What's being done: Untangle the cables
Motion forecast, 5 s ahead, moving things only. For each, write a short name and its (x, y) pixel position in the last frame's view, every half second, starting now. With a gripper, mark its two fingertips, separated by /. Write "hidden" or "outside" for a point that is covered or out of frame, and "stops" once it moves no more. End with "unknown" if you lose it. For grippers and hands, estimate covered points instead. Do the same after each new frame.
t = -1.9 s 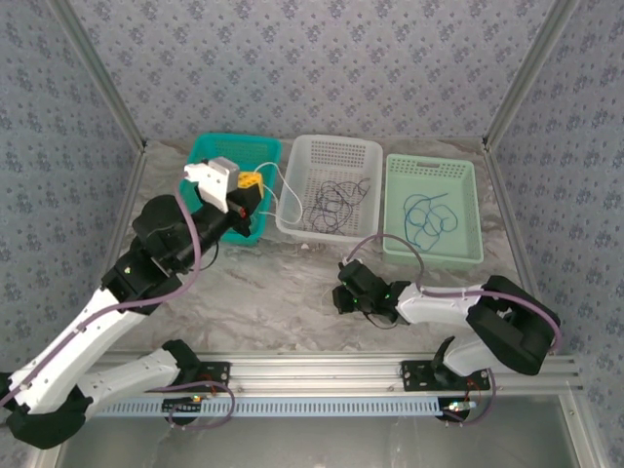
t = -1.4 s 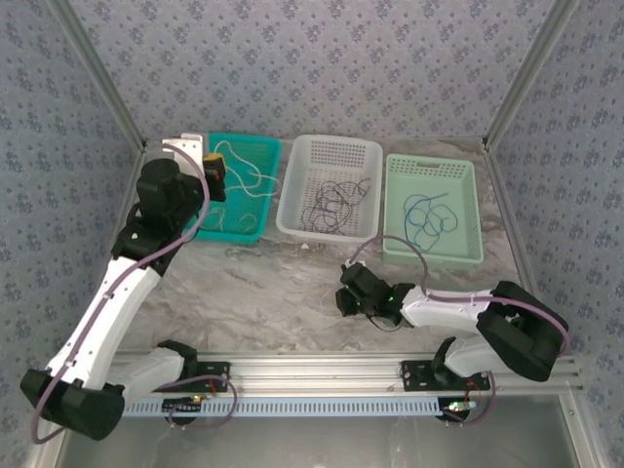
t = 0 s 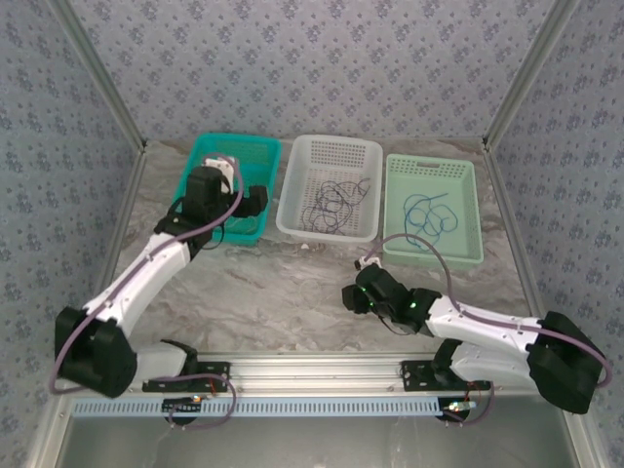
white cable: (331, 298) (331, 298) (331, 298) (330, 298) (328, 292) (329, 281) (341, 270) (350, 259) (353, 256) (354, 253) (359, 249)
robot's left gripper: (226, 190)/(260, 190) (256, 242)/(285, 250) (258, 249)/(286, 258) (259, 249)/(287, 258) (259, 250)/(287, 259) (266, 253)/(293, 263) (292, 259)/(314, 272) (294, 272)/(314, 283) (318, 293)/(334, 304) (315, 285)/(331, 294) (314, 286)/(323, 290)
robot's right gripper: (346, 292)/(357, 290) (340, 295)/(356, 292) (329, 293)/(346, 291) (327, 290)/(344, 290) (327, 291)/(330, 291) (340, 262)/(341, 262) (353, 254)/(353, 254) (364, 239)/(365, 239) (366, 237)/(366, 236) (366, 236)/(367, 236) (370, 233)/(371, 233)

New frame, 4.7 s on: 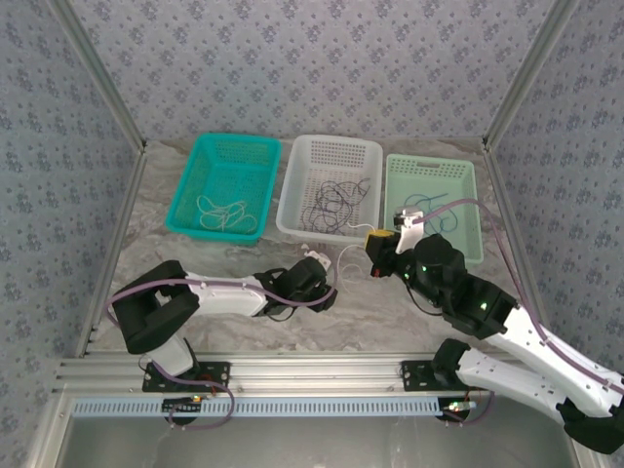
white cable: (355, 253) (362, 246) (374, 239) (392, 231) (409, 225) (408, 218) (380, 213) (357, 210) (343, 210) (264, 164) (246, 149)
robot's left gripper: (316, 284)/(332, 292) (311, 287)/(313, 288) (304, 286)/(305, 287) (282, 291)/(283, 291) (258, 292)/(259, 292) (248, 266)/(279, 274) (297, 224)/(328, 246) (334, 218)/(355, 247) (347, 206)/(348, 207) (253, 131)/(255, 131) (234, 91)/(235, 91)
robot's right gripper: (368, 234)/(368, 234) (377, 230)/(378, 230) (399, 216)/(400, 216) (432, 203)/(433, 203) (456, 197)/(457, 197) (418, 189)/(418, 189) (403, 186)/(403, 186) (374, 190)/(374, 189) (372, 184)/(373, 184) (354, 191)/(386, 188) (367, 197)/(399, 196)

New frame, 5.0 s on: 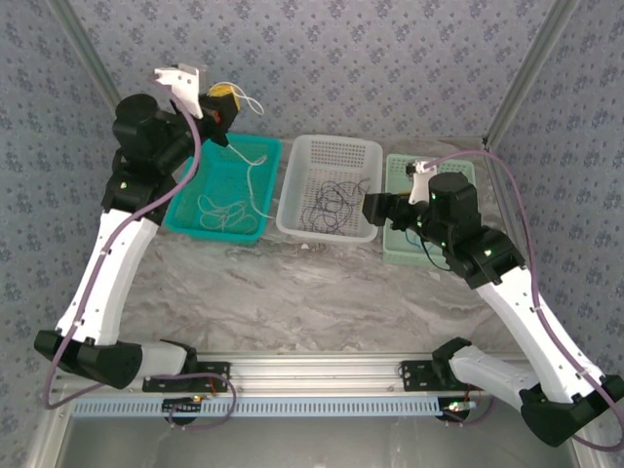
white cable: (246, 149) (234, 145) (224, 141) (217, 137) (230, 156) (244, 183) (242, 194) stops
robot's left gripper: (234, 91)/(236, 91) (224, 89)/(226, 89) (200, 47)/(202, 47) (205, 53)/(206, 53) (215, 98)/(216, 98) (218, 161)/(245, 156) (200, 190)/(234, 187) (196, 207)/(230, 210) (190, 214)/(223, 216) (184, 205)/(216, 209) (184, 204)/(216, 207)
robot's right gripper: (367, 198)/(399, 196) (363, 217)/(391, 216) (321, 234)/(349, 225) (272, 218)/(298, 202) (283, 212)/(310, 197) (330, 200)/(360, 189) (406, 212)/(444, 210) (422, 222)/(456, 225) (418, 223)/(450, 224) stops

